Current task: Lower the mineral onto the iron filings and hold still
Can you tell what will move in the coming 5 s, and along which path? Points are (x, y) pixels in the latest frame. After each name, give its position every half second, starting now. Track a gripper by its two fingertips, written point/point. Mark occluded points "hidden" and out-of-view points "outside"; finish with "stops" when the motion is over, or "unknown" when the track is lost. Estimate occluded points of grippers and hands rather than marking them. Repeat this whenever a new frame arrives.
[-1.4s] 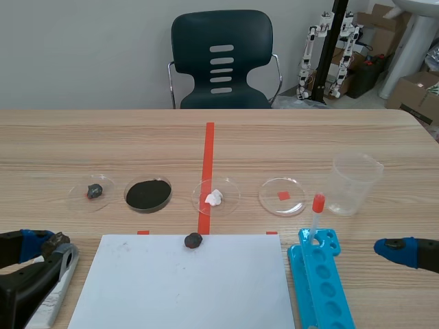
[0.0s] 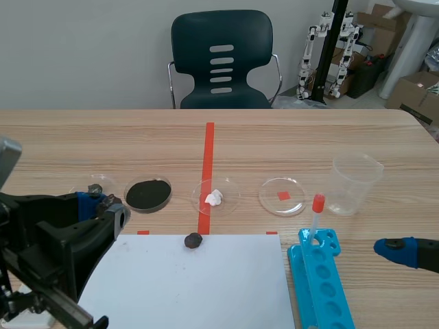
dark mineral rock: (108, 207) hidden hidden hidden hidden hidden hidden hidden (115, 212) (111, 247) (110, 254)
robot's left gripper: (110, 208)/(119, 213) (164, 174)/(171, 176) (154, 172)/(160, 173) (148, 184)/(154, 185) (144, 193)/(150, 193) (144, 193)/(150, 193) (146, 192)/(152, 193) (115, 167)/(123, 168) (115, 203)/(124, 208) (109, 256)/(119, 264) (109, 253)/(119, 261)

